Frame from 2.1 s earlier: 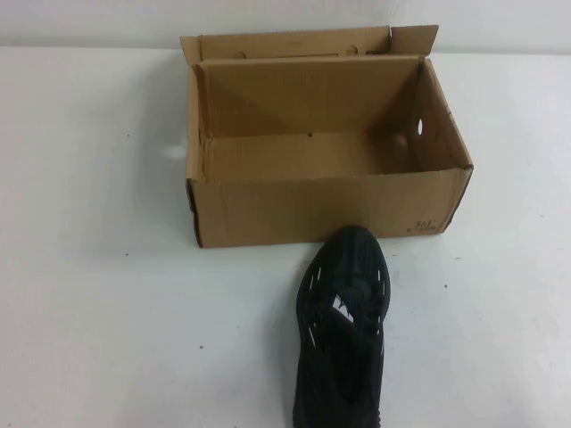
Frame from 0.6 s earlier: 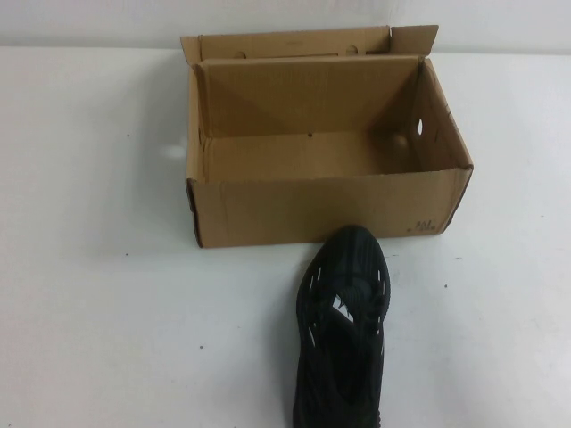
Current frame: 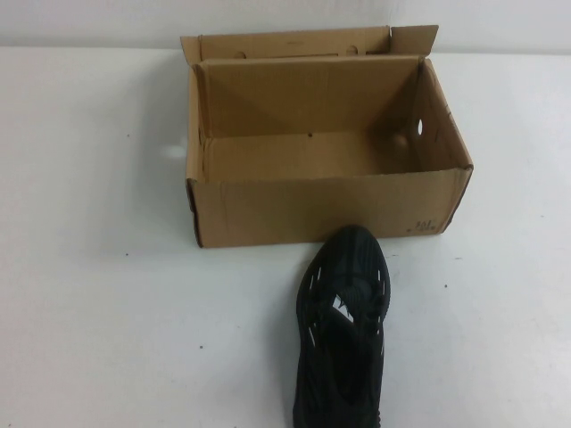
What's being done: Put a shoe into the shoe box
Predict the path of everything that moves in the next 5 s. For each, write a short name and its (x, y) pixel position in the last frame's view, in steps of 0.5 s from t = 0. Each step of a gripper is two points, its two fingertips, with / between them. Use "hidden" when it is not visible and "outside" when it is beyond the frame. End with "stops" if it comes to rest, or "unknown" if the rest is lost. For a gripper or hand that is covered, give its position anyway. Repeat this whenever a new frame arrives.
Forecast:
black sneaker: (342, 332) (342, 332) (342, 332) (342, 332) (342, 332) (342, 332) (342, 332) (338, 321) (312, 233) (303, 236) (303, 199)
robot's left gripper: outside outside outside outside outside outside outside outside outside (44, 202)/(73, 228) (107, 159)/(153, 226)
robot's right gripper: outside outside outside outside (471, 247)/(471, 247) (342, 300)/(356, 283) (333, 335)/(359, 296) (355, 283)/(357, 282) (344, 153)/(346, 152) (331, 175)/(332, 174) (320, 136)/(322, 135)

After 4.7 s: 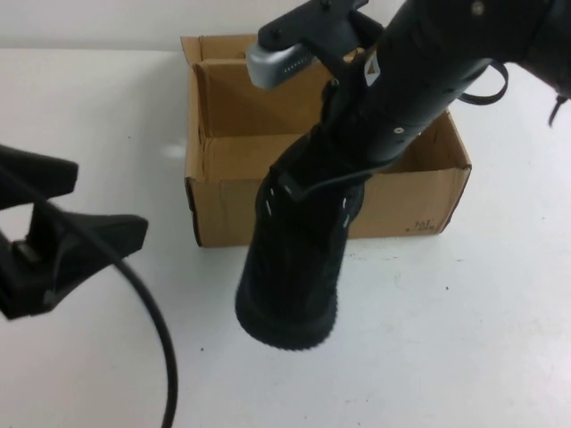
black sneaker: (299, 236) (305, 174) (300, 169) (309, 159) (315, 151) (308, 146) (300, 142) (299, 140) (304, 156) (312, 183) (325, 184)
robot's left gripper: (74, 185)/(123, 241) (123, 155)/(167, 226) (196, 152)/(237, 232) (269, 167)/(320, 232) (272, 112)/(336, 161) (290, 143)/(316, 162) (293, 138)/(296, 140) (278, 121)/(280, 124) (262, 151)/(263, 154) (280, 158)/(281, 161) (299, 148)/(300, 151)
robot's right gripper: (322, 178)/(324, 177) (327, 113)/(329, 112) (331, 105)/(333, 104) (348, 102)/(350, 102) (343, 102)/(345, 102) (330, 99)/(332, 98) (321, 99)/(326, 95) (353, 34)/outside (421, 53)/outside (422, 98)/(433, 58) (400, 101)/(415, 69)

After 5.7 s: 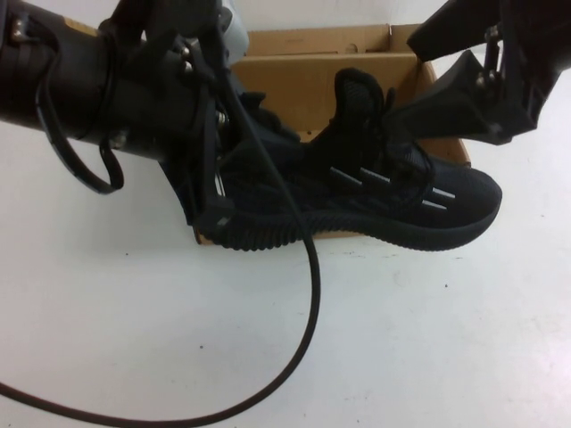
black sneaker: (342, 185) (327, 187) (313, 189) (327, 158) (348, 118) (341, 98) (327, 109) (321, 125) (321, 144) (321, 155) (321, 156)
robot's left gripper: (300, 161)/(300, 164) (300, 166)/(300, 169) (298, 157)/(298, 161) (285, 55)/(328, 120) (171, 63)/(195, 81) (155, 140)/(156, 140) (154, 145)/(155, 145) (154, 145)/(155, 145) (154, 145)/(155, 145) (234, 106)/(234, 106) (295, 177)/(295, 178)
robot's right gripper: (395, 119)/(419, 58) (353, 181)/(379, 117) (354, 167)/(356, 163) (375, 171)/(376, 167) (401, 105)/(403, 101) (336, 66)/(337, 63) (325, 81)/(326, 78) (323, 82)/(328, 75) (313, 78)/(329, 52) (319, 103)/(319, 102) (336, 130)/(336, 130)

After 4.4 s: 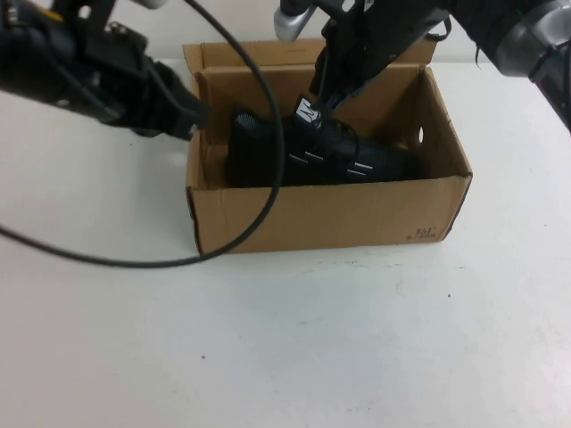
black sneaker: (321, 155) (321, 156) (321, 157) (321, 157) (320, 149) (318, 148) (317, 150) (321, 166) (323, 175) stops
brown cardboard shoe box: (324, 150) (324, 150) (326, 151) (325, 149) (321, 144) (320, 144) (319, 148) (321, 163) (323, 173) stops
robot's left gripper: (215, 110)/(215, 110) (290, 160)/(290, 160) (300, 184)/(300, 184) (300, 184)/(300, 184) (299, 185)/(299, 185) (289, 188)/(289, 189) (271, 188)/(271, 188) (279, 188)/(279, 188) (245, 52)/(245, 52) (76, 171)/(76, 171) outside
robot's right gripper: (319, 90)/(320, 89) (340, 126)/(340, 126) (345, 177)/(345, 177) (360, 192)/(360, 192) (360, 178)/(360, 178) (366, 160)/(366, 160) (391, 204)/(391, 204) (383, 219)/(383, 219) (419, 27)/(419, 27) outside outside

